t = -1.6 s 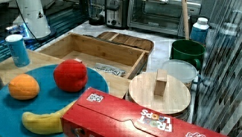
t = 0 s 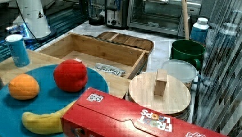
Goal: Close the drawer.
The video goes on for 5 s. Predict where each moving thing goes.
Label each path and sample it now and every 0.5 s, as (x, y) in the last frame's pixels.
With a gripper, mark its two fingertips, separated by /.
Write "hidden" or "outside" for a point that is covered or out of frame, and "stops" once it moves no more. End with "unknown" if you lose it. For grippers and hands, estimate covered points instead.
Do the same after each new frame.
wooden drawer with black handle: (95, 60) (95, 60) (95, 60) (95, 60) (93, 61) (88, 64) (82, 69) (72, 76) (62, 84) stops
black robot gripper: outside outside outside outside (112, 44)/(114, 44) (112, 48)/(114, 48) (109, 53)/(111, 53) (101, 60)/(104, 60) (93, 69)/(95, 70) stops

